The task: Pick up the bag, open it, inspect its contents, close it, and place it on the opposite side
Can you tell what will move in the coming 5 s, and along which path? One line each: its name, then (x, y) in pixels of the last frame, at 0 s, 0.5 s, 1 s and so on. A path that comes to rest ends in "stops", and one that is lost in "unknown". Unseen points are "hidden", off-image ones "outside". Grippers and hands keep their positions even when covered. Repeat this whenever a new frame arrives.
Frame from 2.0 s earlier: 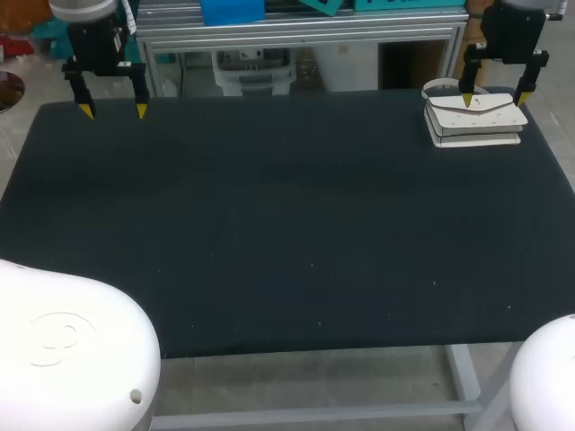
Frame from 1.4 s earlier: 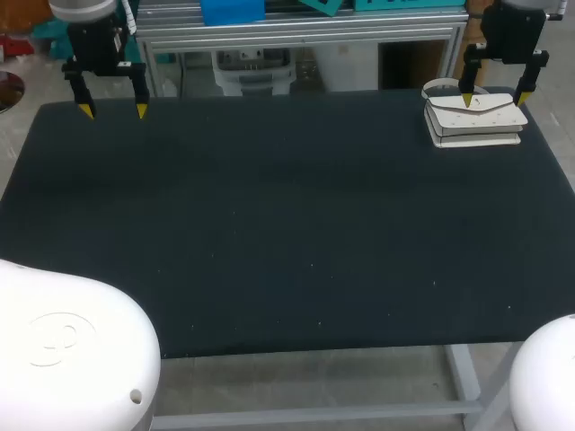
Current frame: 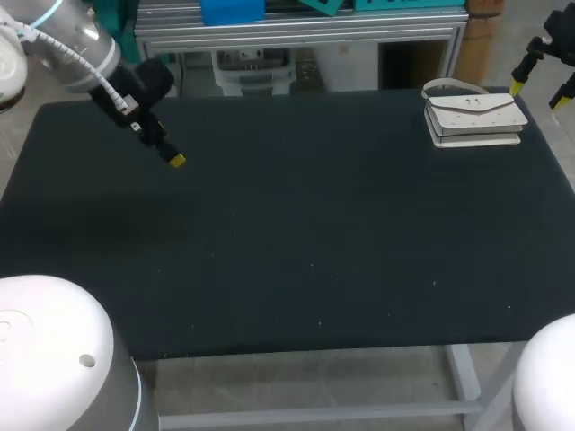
white handbag: (474, 117) (474, 117) (474, 117) (474, 117) (474, 117) (474, 117) (470, 116) (463, 117) (462, 118) (462, 119) (449, 124)
robot's left gripper: (169, 144) (183, 148) (201, 160) (212, 170) stops
robot's right gripper: (537, 98) (540, 101) (544, 106) (540, 112) (532, 119) (520, 119) (519, 114) (507, 123) (511, 121) (503, 121) (492, 123)

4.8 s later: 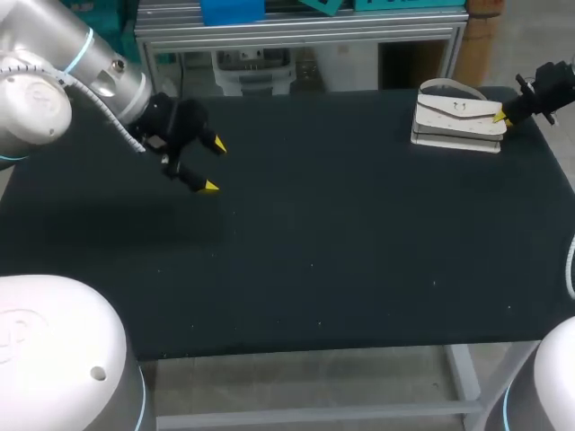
white handbag: (459, 119) (434, 132) (411, 147) (388, 161) (358, 183) (338, 202) (331, 207) (327, 205) stops
robot's left gripper: (215, 166) (215, 166) (215, 166) (215, 166) (215, 166) (215, 166) (215, 166) (215, 166) (215, 166) (215, 166) (225, 160)
robot's right gripper: (499, 122) (473, 129) (456, 139) (440, 144) (398, 164) (377, 193) (374, 199) (369, 201) (374, 194) (383, 178) (377, 179)

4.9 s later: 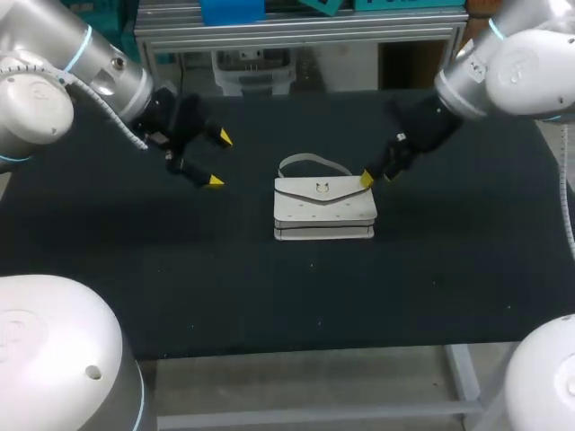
robot's left gripper: (220, 161) (244, 167) (252, 161) (263, 167) (267, 166) (270, 177) (274, 178) (277, 182) (287, 180) (292, 185) (300, 189)
robot's right gripper: (380, 177) (379, 187) (380, 191) (364, 207) (366, 212) (359, 214) (355, 208) (353, 210) (352, 212) (351, 213) (348, 217)

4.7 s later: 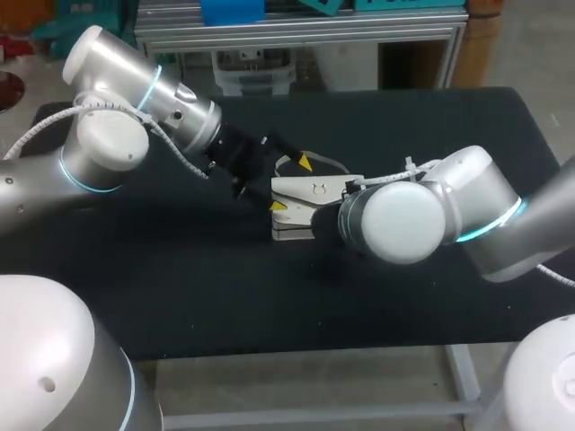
white handbag: (321, 203) (321, 203) (321, 203) (321, 203) (322, 199) (320, 202) (319, 203) (319, 203) (319, 203) (319, 203) (309, 195)
robot's left gripper: (294, 185) (300, 192) (297, 196) (302, 197) (303, 188) (300, 173) (294, 179) (299, 179) (304, 173) (303, 173) (301, 160)

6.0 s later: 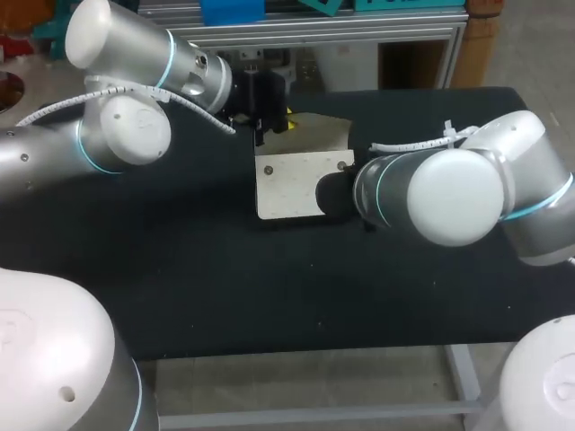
white handbag: (305, 169) (312, 168) (316, 167) (316, 168) (314, 163) (314, 163) (315, 167) (306, 166) (303, 167) stops
robot's right gripper: (350, 185) (351, 172) (349, 159) (346, 152) (339, 157) (339, 161) (335, 146) (335, 149) (330, 152) (328, 156) (330, 160)

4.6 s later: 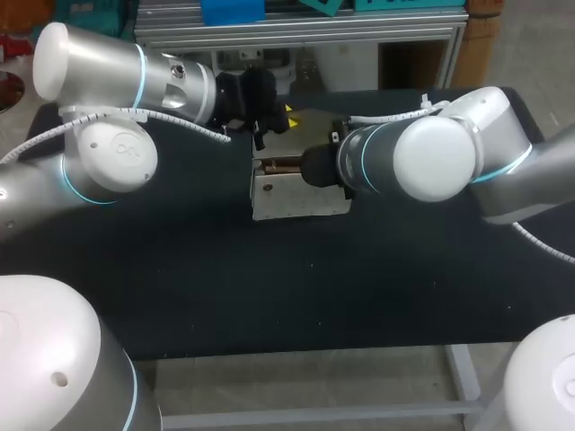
white handbag: (301, 166) (302, 164) (301, 164) (297, 166) (297, 166) (297, 165) (297, 162) (304, 175) (304, 178) (308, 191) (311, 200)
robot's left gripper: (292, 118) (294, 117) (295, 120) (291, 122) (290, 124) (290, 124) (289, 123) (289, 125) (291, 125) (293, 136) (295, 149)
robot's right gripper: (328, 157) (331, 162) (330, 161) (325, 162) (325, 164) (325, 163) (324, 161) (322, 156) (325, 157) (335, 168) (344, 183)

